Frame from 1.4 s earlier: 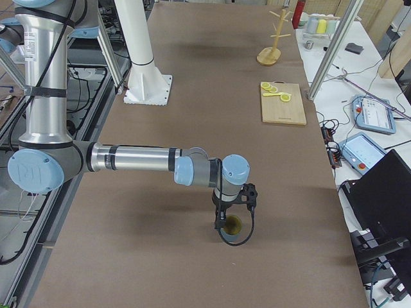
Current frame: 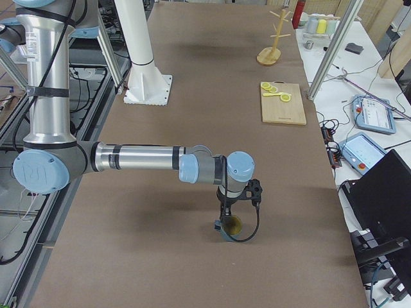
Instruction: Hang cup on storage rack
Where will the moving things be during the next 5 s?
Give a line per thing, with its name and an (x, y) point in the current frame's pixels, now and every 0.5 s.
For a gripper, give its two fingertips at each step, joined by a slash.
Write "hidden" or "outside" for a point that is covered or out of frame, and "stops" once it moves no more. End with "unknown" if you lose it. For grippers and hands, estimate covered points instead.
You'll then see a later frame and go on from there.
dark teal cup with yellow interior: (231, 228) (231, 228) (231, 228) (231, 228) (231, 228) (231, 228) (231, 228) (232, 227) (240, 204) (246, 165) (238, 131)
robot's right gripper: (222, 196)/(223, 218) (223, 193)/(224, 215) (223, 202)/(224, 224) (227, 215)/(227, 236) (230, 220)/(230, 239) (230, 226)/(230, 244) (230, 231)/(229, 245) (230, 236)/(230, 241) (242, 214)/(242, 215) (248, 159)/(248, 160) (239, 116)/(238, 116)

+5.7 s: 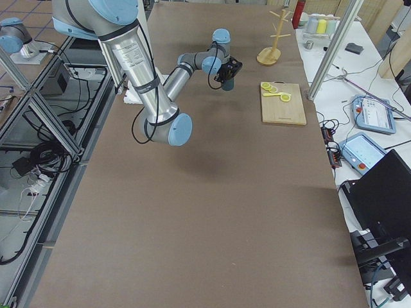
dark teal cup with yellow interior: (227, 81) (222, 81) (217, 81) (217, 82) (217, 83) (217, 83) hidden hidden hidden (217, 83) (217, 83)
robot's left gripper: outside outside outside outside outside (236, 1)/(234, 3) (235, 13)/(232, 14) (233, 31)/(227, 32) (232, 44)/(224, 46) (231, 52)/(223, 55) (221, 62)/(212, 66)
robot's right gripper: (223, 83)/(223, 83) (217, 81)/(217, 81) (213, 82)/(213, 82) (213, 82)/(211, 84) (216, 73)/(209, 79) (220, 77)/(211, 88) (227, 94)/(220, 106) (230, 108)/(225, 121) (235, 126)/(233, 140) (242, 144)/(242, 160) (247, 156)/(248, 174)

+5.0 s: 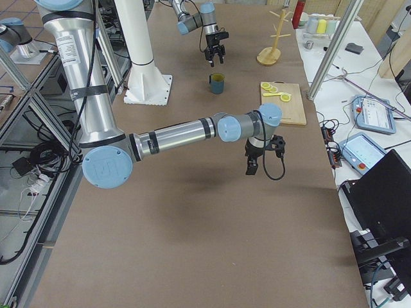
robot's left gripper: (221, 63)/(212, 66) (213, 69)/(205, 73) (212, 71)/(205, 75) (213, 73)/(206, 75) (217, 73)/(209, 76) (215, 73)/(208, 76) (211, 74)/(204, 77) (211, 75)/(204, 78) (211, 75)/(205, 78) stops

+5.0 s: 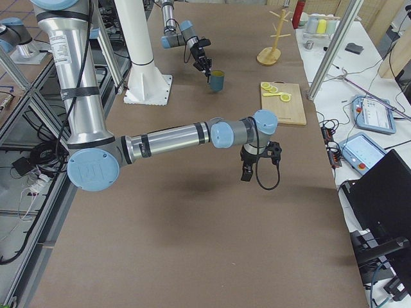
dark teal cup with yellow interior: (216, 81) (226, 72) (237, 64) (249, 55) (260, 48) (267, 41) (274, 35) (281, 29) (287, 25) (291, 22) (290, 22)
robot's left gripper: (209, 74)/(207, 75) (218, 66)/(216, 67) (234, 56)/(232, 57) (244, 48)/(243, 48) (250, 42)/(249, 41) (256, 35)/(257, 33) (265, 29)/(266, 27) (271, 24)/(272, 21) (279, 17)/(281, 14) (284, 15)/(285, 12) (283, 15)/(285, 12)
robot's right gripper: (243, 161)/(243, 179) (243, 161)/(243, 179) (243, 160)/(243, 179) (244, 159)/(244, 177) (244, 157)/(245, 175) (245, 156)/(246, 174) (246, 155)/(247, 173) stops

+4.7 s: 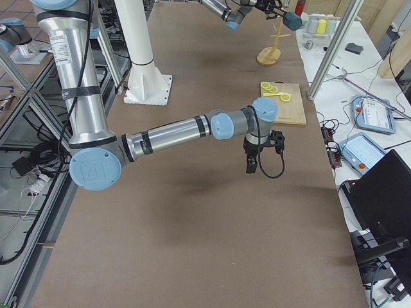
dark teal cup with yellow interior: (292, 21) (289, 22) (286, 23) (285, 24) stops
robot's left gripper: (284, 15)/(286, 11) (281, 16)/(283, 12) (278, 15)/(280, 12) (276, 15)/(278, 12) (276, 15)/(278, 12) (273, 19)/(278, 10) (270, 19)/(278, 5) (265, 14)/outside (266, 11)/outside (265, 6)/outside (263, 2)/(261, 4)

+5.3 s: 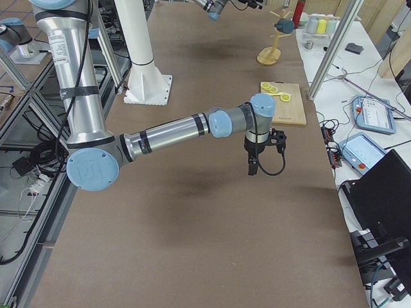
robot's left gripper: outside/(261, 5) outside/(264, 2) outside/(262, 1) outside/(251, 2) (241, 1)/(241, 4) outside/(238, 4) outside/(236, 4) outside/(233, 5) outside/(228, 5) stops
robot's right gripper: (250, 157)/(251, 174) (251, 159)/(252, 177) (252, 160)/(253, 178) (251, 165)/(252, 182) (251, 171)/(253, 189) (247, 181)/(249, 200) (243, 190)/(245, 210) (238, 193)/(239, 214) (240, 191)/(242, 212) stops

